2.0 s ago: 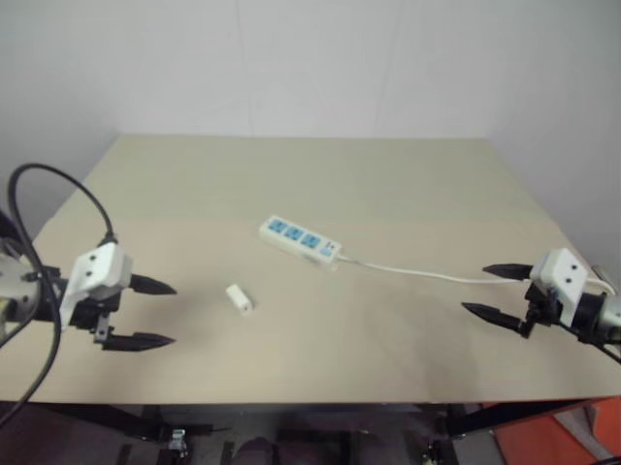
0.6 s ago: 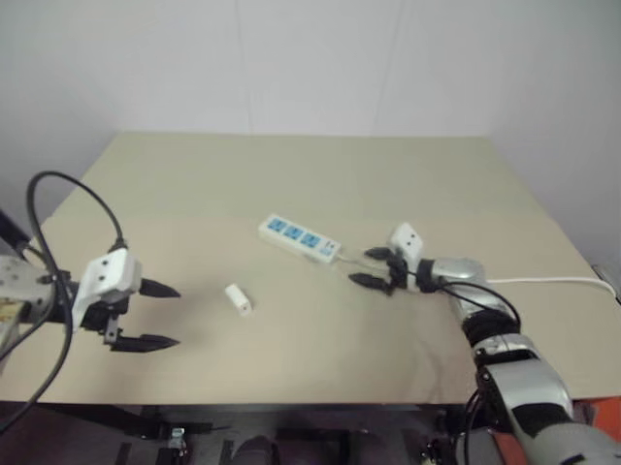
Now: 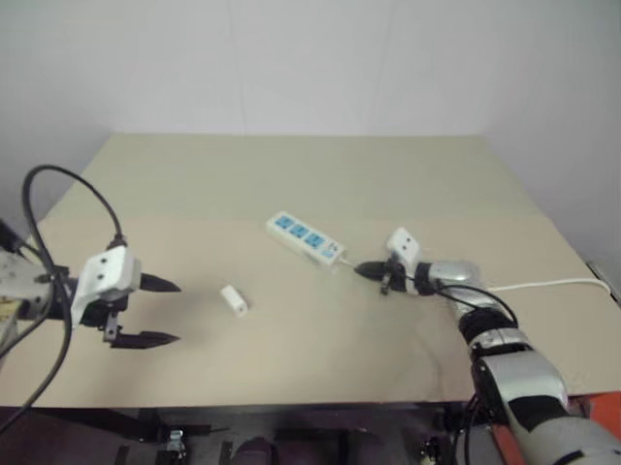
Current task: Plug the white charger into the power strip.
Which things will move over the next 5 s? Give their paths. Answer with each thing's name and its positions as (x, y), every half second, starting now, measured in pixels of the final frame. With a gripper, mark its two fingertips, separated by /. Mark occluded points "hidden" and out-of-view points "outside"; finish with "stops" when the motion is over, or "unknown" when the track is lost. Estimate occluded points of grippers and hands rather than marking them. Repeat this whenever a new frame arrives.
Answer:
white power strip with blue sockets: (306, 240) (336, 266) (348, 276) (349, 276) (347, 280) stops
left gripper: (181, 290)/(180, 338) (185, 286)/(183, 333) (186, 285)/(183, 331) (186, 285)/(183, 331) (187, 285)/(184, 331) (191, 275)/(188, 322) (209, 281)/(183, 326) (261, 294)/(217, 317) (268, 292)/(218, 311) (268, 297)/(220, 316) (264, 302)/(223, 323)
right gripper: (355, 266)/(354, 270) (393, 281)/(385, 303) (398, 272)/(382, 305) (387, 270)/(369, 297) (381, 283)/(364, 311) stops

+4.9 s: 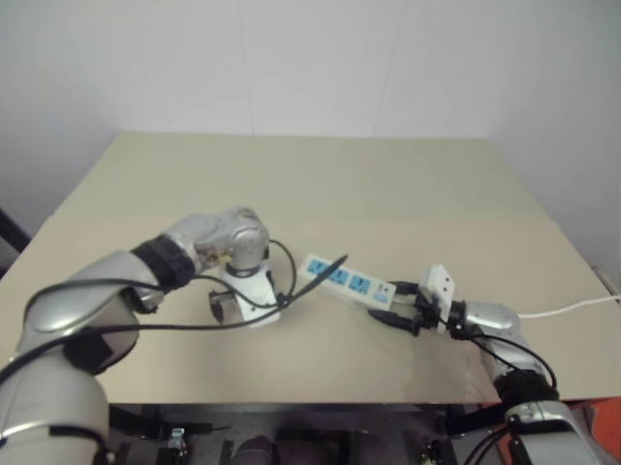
white power strip with blue sockets: (346, 283) (346, 283) (346, 283) (343, 286) (323, 300) (293, 315) stops
white charger: hidden hidden hidden hidden (298, 245) (303, 279) (302, 294) (305, 300) (308, 303) (308, 304) (305, 309)
left gripper: (265, 302)/(221, 324) (262, 303)/(230, 320) (259, 303)/(238, 316) (271, 288)/(255, 300) (314, 235)/(311, 250) (318, 265)/(317, 277) (316, 279)/(315, 292) (318, 285)/(317, 297) (321, 286)/(320, 299) (320, 289)/(320, 302) (316, 296)/(317, 311)
right gripper: (382, 284)/(368, 311) (382, 284)/(368, 311) (382, 284)/(368, 311) (379, 284)/(366, 313) (360, 289)/(352, 323) (330, 296)/(326, 334) stops

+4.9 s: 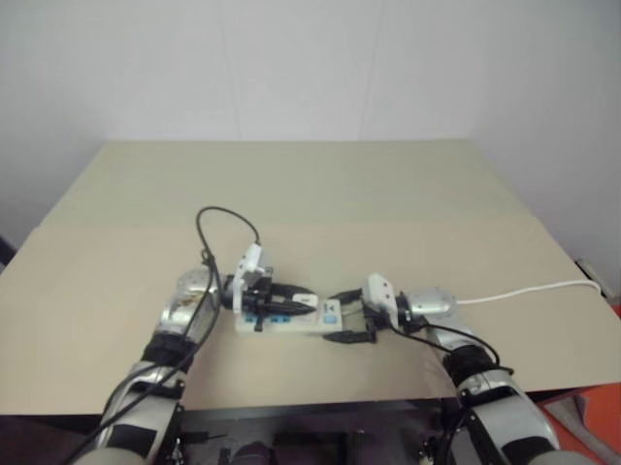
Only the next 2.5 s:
left gripper: (316, 294)/(316, 310) (316, 300)/(318, 316) (315, 302)/(316, 318) (292, 293)/(292, 317) (269, 284)/(268, 316) (249, 274)/(248, 313)

